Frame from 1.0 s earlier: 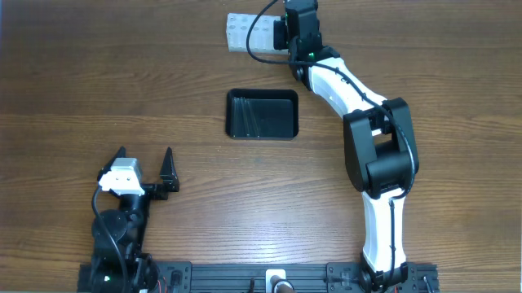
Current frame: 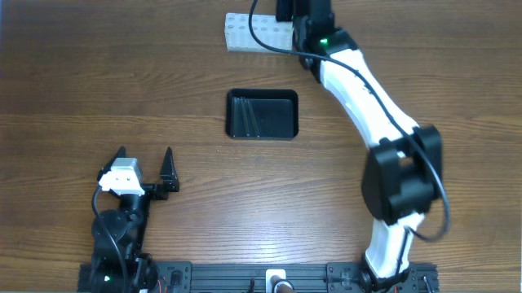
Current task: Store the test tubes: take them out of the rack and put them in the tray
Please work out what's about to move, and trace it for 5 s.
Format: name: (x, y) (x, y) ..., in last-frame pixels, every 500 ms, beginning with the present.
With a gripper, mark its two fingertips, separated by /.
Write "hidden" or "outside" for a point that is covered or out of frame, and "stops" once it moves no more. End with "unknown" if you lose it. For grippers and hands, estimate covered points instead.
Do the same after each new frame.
clear test tube: hidden (280, 72) (273, 100) (266, 113) (267, 117) (277, 117) (287, 116) stops
robot's right gripper: outside (284, 34)/(287, 34) (271, 84)/(274, 84) (262, 94)/(265, 94) (255, 94)/(271, 94) (313, 5)/(351, 5) (390, 94)/(445, 97) (362, 140)/(410, 140) (361, 145)/(407, 147) stops

